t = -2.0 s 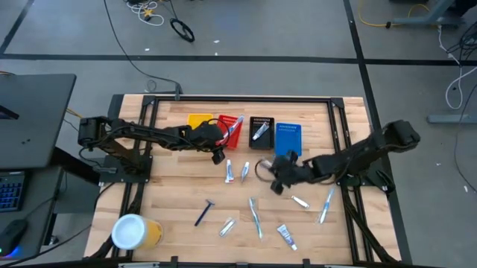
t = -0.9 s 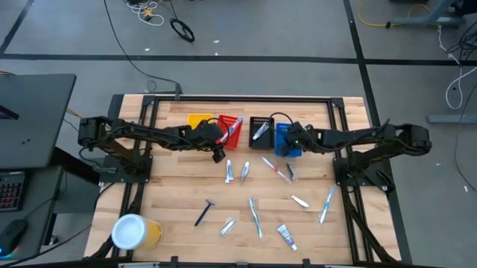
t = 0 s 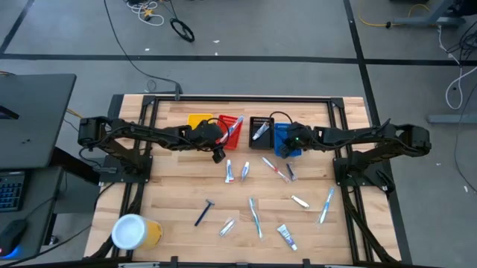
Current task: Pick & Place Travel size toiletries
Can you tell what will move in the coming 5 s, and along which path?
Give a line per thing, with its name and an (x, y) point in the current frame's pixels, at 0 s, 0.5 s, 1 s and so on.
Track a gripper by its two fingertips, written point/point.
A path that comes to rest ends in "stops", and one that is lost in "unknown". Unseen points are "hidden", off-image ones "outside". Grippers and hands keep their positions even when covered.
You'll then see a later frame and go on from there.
robot's left gripper: (224, 137)/(227, 143) (224, 137)/(227, 143) (224, 137)/(227, 143) (224, 137)/(227, 143) (224, 137)/(227, 143) (224, 136)/(227, 143) (227, 134)/(231, 141) (235, 162)/(236, 168) (233, 193)/(235, 201) (226, 215)/(229, 223) (228, 224)/(229, 231)
robot's right gripper: (282, 142)/(284, 141) (283, 141)/(285, 140) (283, 137)/(286, 136) (280, 137)/(286, 135) (272, 138)/(278, 133) (260, 140)/(264, 134) (262, 146)/(266, 139) (263, 143)/(266, 136) (262, 132)/(267, 125) (261, 142)/(265, 135) (260, 149)/(263, 142)

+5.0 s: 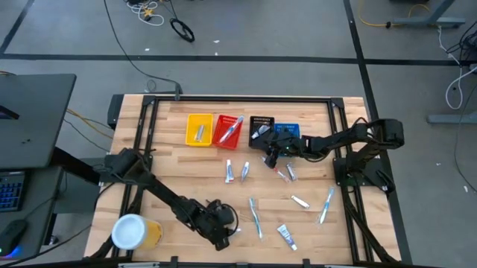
wrapped silver nail clipper: (232, 232) (231, 234) (230, 236) (229, 237) (228, 231) (227, 223) hidden hidden hidden hidden hidden
robot's left gripper: (228, 224)/(229, 231) (233, 202)/(234, 210) (231, 229)/(231, 239) (227, 232)/(227, 242) (225, 230)/(226, 234) (224, 204)/(225, 207) (203, 145)/(205, 147) (198, 131)/(200, 132) (201, 131)/(205, 134) (203, 126)/(208, 131) (206, 135)/(209, 143)
robot's right gripper: (260, 149)/(263, 142) (257, 148)/(260, 141) (257, 148)/(260, 141) (257, 148)/(260, 141) (257, 149)/(260, 141) (257, 149)/(260, 141) (257, 148)/(260, 141) (256, 148)/(259, 140) (255, 146)/(258, 139) (254, 151)/(257, 144) (252, 171)/(253, 163)

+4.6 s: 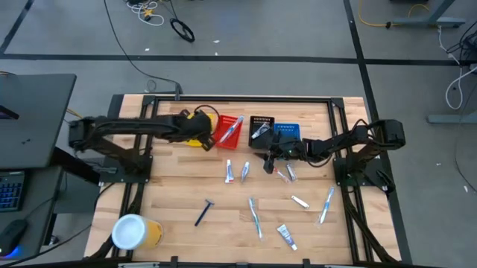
wrapped red and white toothbrush: (276, 170) (276, 170) (276, 170) (276, 170) (276, 170) (277, 170) (277, 170) (268, 170) (253, 143) (242, 140) (238, 147)
robot's left gripper: (203, 125)/(209, 131) (208, 140)/(211, 148) (218, 156)/(219, 164) (218, 157)/(219, 164) (218, 157)/(219, 164) (218, 157)/(219, 164) (218, 157)/(219, 164) (218, 157)/(219, 164) (218, 157)/(219, 164) (220, 143)/(223, 150) (236, 145)/(237, 152)
robot's right gripper: (253, 155)/(256, 147) (253, 175)/(254, 167) (256, 191)/(255, 183) (267, 181)/(270, 173) (274, 174)/(278, 167) (276, 176)/(280, 169) (278, 174)/(280, 171) (271, 174)/(271, 173) (255, 147)/(255, 146) (247, 140)/(247, 140) (243, 155)/(243, 154)

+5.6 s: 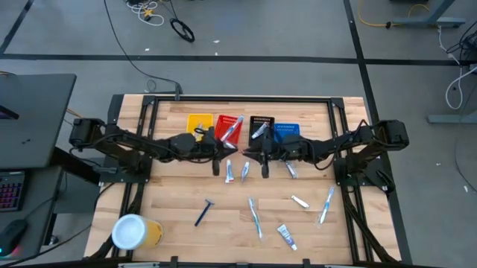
wrapped red and white toothbrush: (236, 148) (226, 128) (221, 126) (222, 128) stops
robot's left gripper: (237, 146)/(237, 147) (228, 124)/(229, 125) (220, 116)/(221, 117) (221, 123)/(221, 125) (221, 119)/(225, 125) (223, 113)/(226, 120) (217, 124)/(219, 129) (222, 149)/(224, 154) (220, 157)/(222, 161) stops
robot's right gripper: (243, 156)/(243, 153) (251, 153)/(252, 149) (251, 160)/(253, 155) (252, 161)/(253, 156) (252, 161)/(253, 156) (252, 162)/(253, 155) (263, 165)/(264, 156) (267, 178)/(267, 169) (247, 190)/(246, 181) (242, 186)/(239, 178) (243, 185)/(239, 178)

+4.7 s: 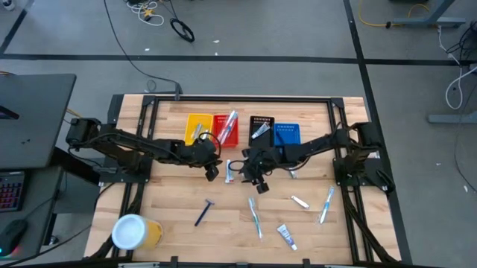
robot's right gripper: (242, 183)/(239, 175) (243, 184)/(239, 177) (244, 180)/(242, 176) (242, 173)/(242, 173) (242, 163)/(242, 163) (251, 133)/(251, 133) (250, 131)/(251, 129) (246, 147)/(246, 144) (244, 168)/(244, 165) (252, 180)/(251, 174) (271, 178)/(273, 171)

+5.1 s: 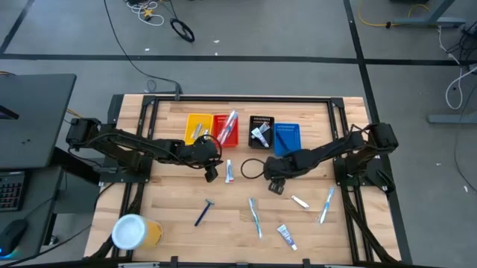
silver nail clipper: hidden hidden hidden hidden hidden hidden hidden (254, 165) (252, 165) (246, 164) (241, 165)
robot's left gripper: (221, 157)/(223, 161) (221, 157)/(223, 161) (221, 157)/(223, 161) (222, 157)/(223, 161) (223, 156)/(225, 161) (223, 156)/(225, 161) (223, 156)/(225, 161) (224, 156)/(225, 161) (228, 148)/(231, 152) (234, 151)/(235, 157) (236, 157)/(236, 166)
robot's right gripper: (274, 177)/(277, 170) (291, 174)/(297, 168) (289, 175)/(295, 170) (289, 175)/(295, 170) (289, 174)/(294, 171) (286, 175)/(288, 174) (264, 177)/(265, 175) (254, 172)/(255, 170) (254, 169)/(255, 167) (248, 168)/(248, 166) (243, 169)/(243, 167)

